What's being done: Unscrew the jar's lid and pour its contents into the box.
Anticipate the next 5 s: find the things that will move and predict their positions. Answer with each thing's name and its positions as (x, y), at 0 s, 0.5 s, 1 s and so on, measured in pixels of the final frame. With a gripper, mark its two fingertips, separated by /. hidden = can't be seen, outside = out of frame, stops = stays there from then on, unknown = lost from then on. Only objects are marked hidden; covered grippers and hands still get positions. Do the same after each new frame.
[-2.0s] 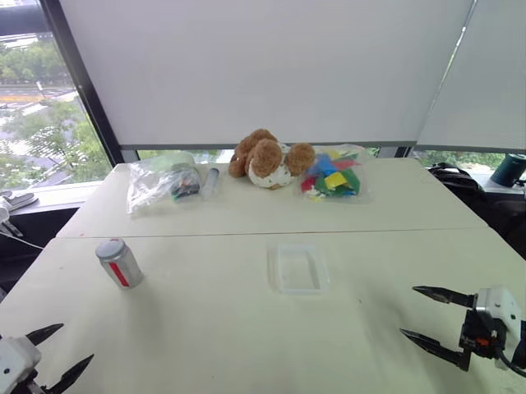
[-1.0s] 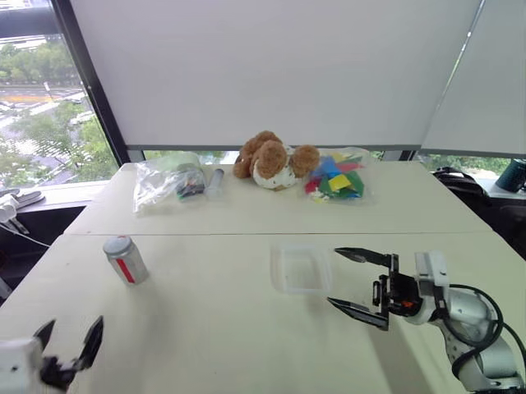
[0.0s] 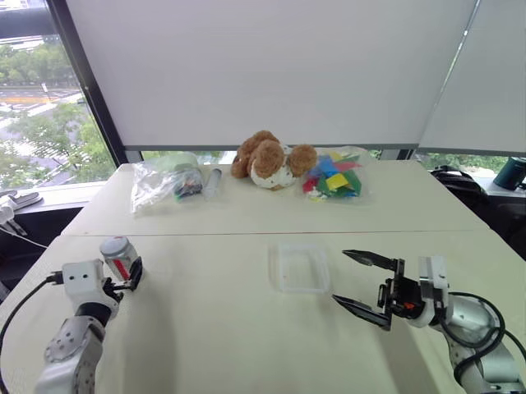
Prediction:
silver jar with red stripe: (123, 263) (129, 260) (168, 241) (253, 250) (262, 255) (264, 267) (265, 291) (253, 258) (261, 266) stops
gray lid with red mark: (115, 246) (121, 244) (160, 224) (251, 230) (262, 235) (263, 245) (263, 265) (250, 236) (261, 243) stops
left gripper: (99, 262)/(141, 256) (112, 256)/(143, 252) (161, 233)/(183, 238) (255, 236)/(265, 258) (264, 241)/(273, 265) (268, 251)/(278, 276) (271, 268)/(279, 305) (253, 243)/(266, 264) (265, 250)/(275, 274) stops
right gripper: (342, 251)/(332, 295) (341, 246)/(329, 288) (324, 230)/(311, 271) (264, 207)/(256, 248) (254, 214)/(244, 251) (255, 221)/(256, 255) (261, 225)/(278, 276) (260, 217)/(258, 261) (241, 203)/(232, 240) (234, 218)/(228, 259) (257, 219)/(253, 255)

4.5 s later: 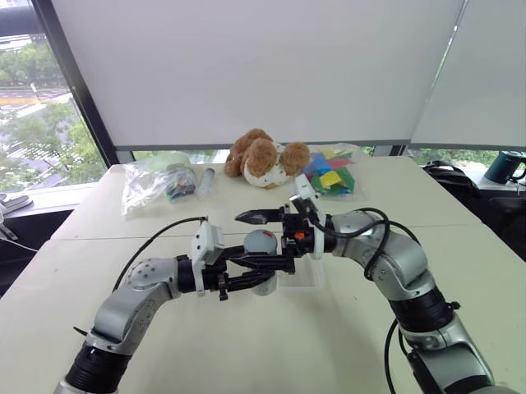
silver jar with red stripe: (261, 265) (260, 265) (258, 265) (258, 265) (260, 265) (259, 265) (258, 267) (258, 269) (256, 269) (251, 263) (242, 247)
gray lid with red mark: (261, 244) (258, 244) (256, 244) (256, 244) (257, 244) (257, 244) (256, 246) (256, 248) (271, 238) (318, 227) (413, 277)
left gripper: (265, 250)/(275, 273) (262, 250)/(274, 273) (260, 250)/(272, 273) (260, 250)/(271, 274) (261, 250)/(274, 274) (261, 250)/(273, 274) (261, 252)/(272, 276) (261, 254)/(271, 278) (259, 254)/(270, 279) (255, 250)/(265, 274) (245, 235)/(256, 255)
right gripper: (234, 218)/(228, 259) (257, 219)/(253, 255) (280, 219)/(277, 252) (254, 214)/(253, 255) (235, 218)/(231, 256) (239, 218)/(233, 256) (243, 223)/(241, 262) (240, 227)/(239, 266) (253, 221)/(253, 252) (303, 212)/(302, 233) (407, 260)/(391, 273)

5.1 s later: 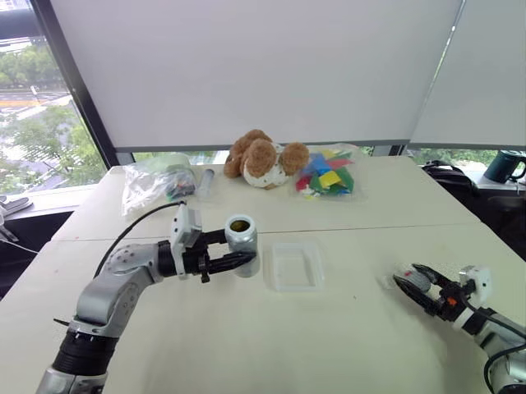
silver jar with red stripe: (242, 246) (256, 234) (271, 222) (292, 217) (289, 220) (234, 219) (146, 252) (116, 265) (119, 266) (117, 268) (112, 271)
gray lid with red mark: (415, 280) (418, 285) (422, 291) (428, 295) (427, 294) (422, 291) stops
left gripper: (245, 234)/(256, 254) (258, 221)/(264, 241) (273, 211)/(277, 227) (296, 212)/(303, 214) (292, 217)/(301, 222) (233, 208)/(244, 223) (134, 246)/(159, 246) (104, 261)/(131, 258) (104, 267)/(139, 264) (97, 276)/(131, 277) (76, 306)/(107, 325)
right gripper: (412, 264)/(393, 276) (387, 260)/(371, 284) (370, 260)/(357, 294) (381, 271)/(364, 303) (376, 267)/(357, 296) (372, 258)/(353, 290) (352, 252)/(336, 288) (344, 253)/(331, 292) (349, 254)/(335, 292) (362, 264)/(348, 303) (388, 275)/(377, 318)

